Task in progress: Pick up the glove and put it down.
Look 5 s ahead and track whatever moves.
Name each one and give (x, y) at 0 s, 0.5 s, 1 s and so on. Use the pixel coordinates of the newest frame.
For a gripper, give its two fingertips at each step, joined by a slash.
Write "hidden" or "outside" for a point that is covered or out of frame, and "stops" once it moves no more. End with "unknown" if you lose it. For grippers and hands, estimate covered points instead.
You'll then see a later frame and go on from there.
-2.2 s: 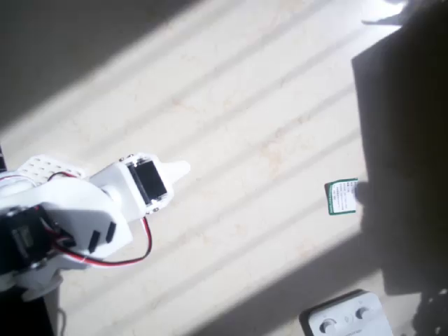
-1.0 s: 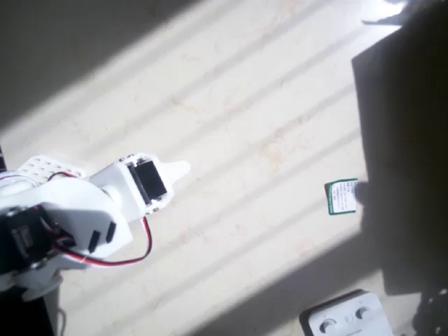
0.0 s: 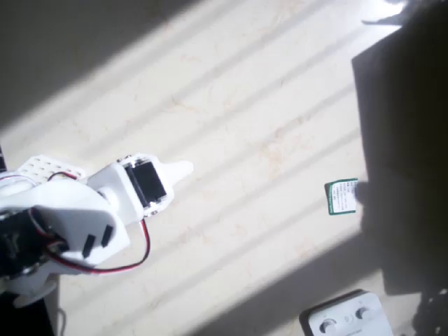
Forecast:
gripper: (185, 169)/(185, 169) (194, 170)/(194, 170) (279, 99)/(279, 99) outside outside outside outside outside outside (429, 27)/(437, 22) (432, 229)/(440, 229)

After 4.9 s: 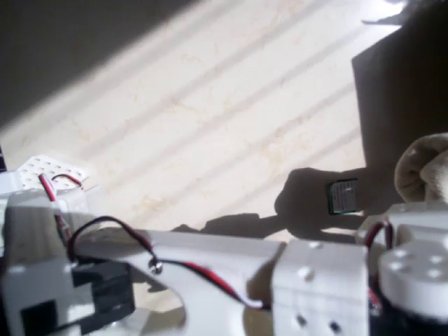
beige work glove: (431, 188) (412, 212) (387, 213) (377, 210) (377, 208) hidden hidden hidden (377, 208) stops
gripper: (433, 197)/(440, 196) (389, 234)/(394, 234) (350, 218)/(354, 217) (344, 217)/(353, 216) (336, 219)/(381, 216) (387, 171)/outside (352, 115)/(404, 91) (334, 117)/(372, 101) (339, 115)/(339, 115) (339, 115)/(339, 115) (383, 106)/(384, 106)

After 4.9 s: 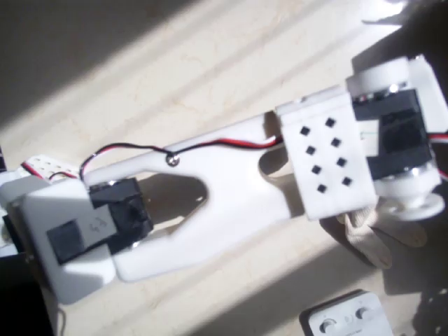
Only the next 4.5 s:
gripper: (372, 108)/(372, 108) (354, 122)/(354, 122) (254, 153)/(254, 153) (238, 157)/(238, 157) (234, 159)/(235, 159) (226, 158)/(226, 158) (223, 158)/(223, 158) (210, 161)/(210, 161) (187, 168)/(187, 168) (187, 168)/(187, 168)

